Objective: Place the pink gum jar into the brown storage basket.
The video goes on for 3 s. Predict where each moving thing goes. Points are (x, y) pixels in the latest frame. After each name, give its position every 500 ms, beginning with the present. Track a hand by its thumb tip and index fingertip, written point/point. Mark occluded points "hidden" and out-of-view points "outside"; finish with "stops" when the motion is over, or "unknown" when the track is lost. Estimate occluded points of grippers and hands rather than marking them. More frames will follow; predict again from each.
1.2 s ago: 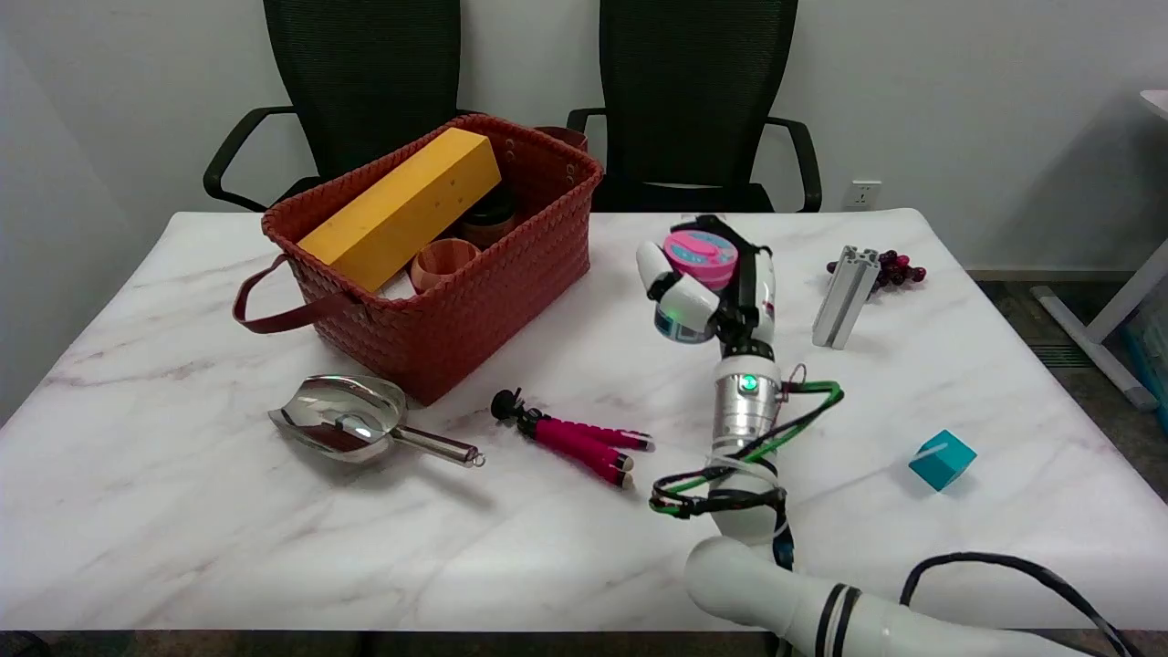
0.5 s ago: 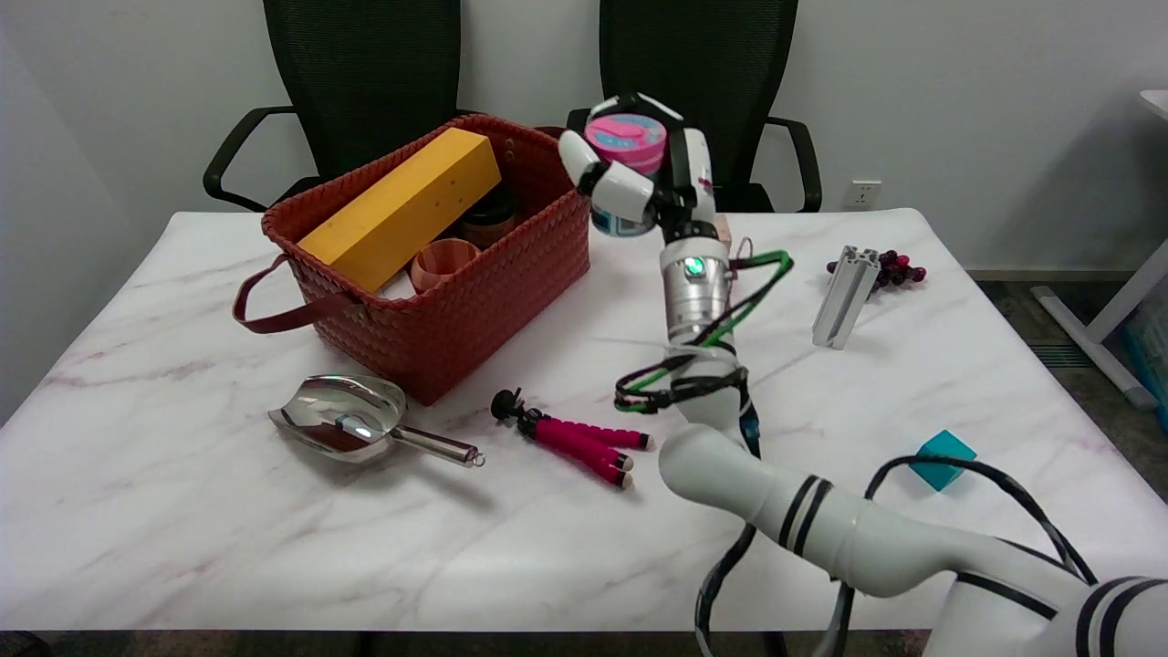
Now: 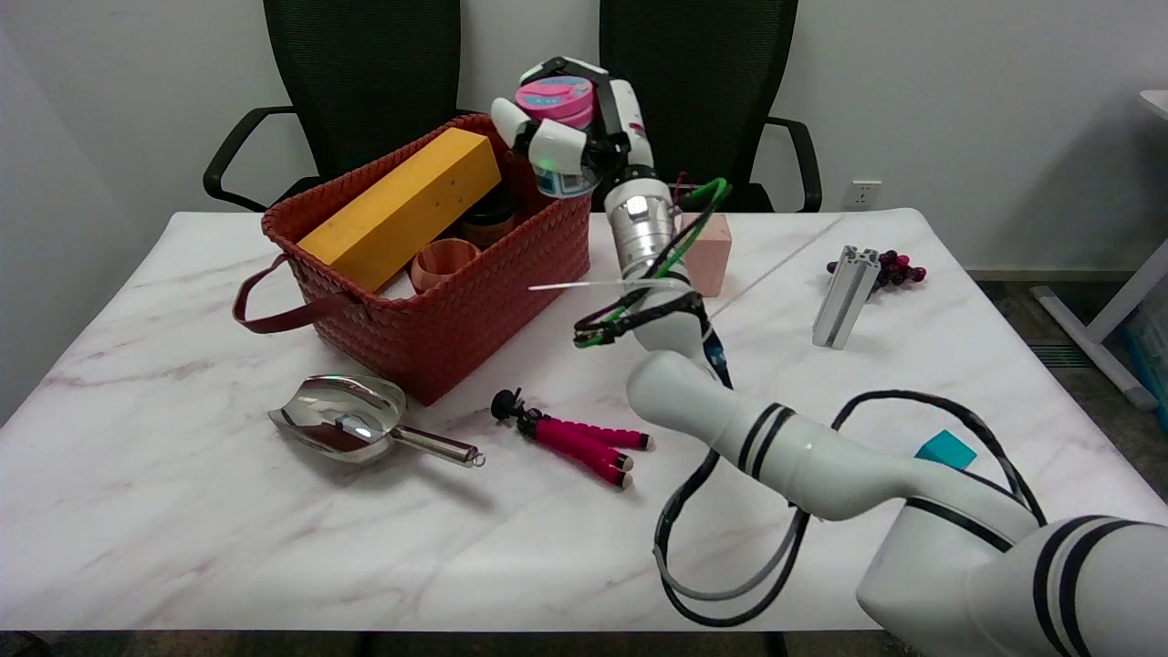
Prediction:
pink gum jar: (562, 137) (508, 149) (480, 168) (496, 197) (526, 228) stops
white five-fingered robot hand: (500, 110)/(524, 80) (445, 130)/(467, 101) (417, 156)/(438, 126) (417, 174)/(456, 117) (444, 159)/(504, 75) (526, 129)/(568, 46) (586, 128)/(631, 29)

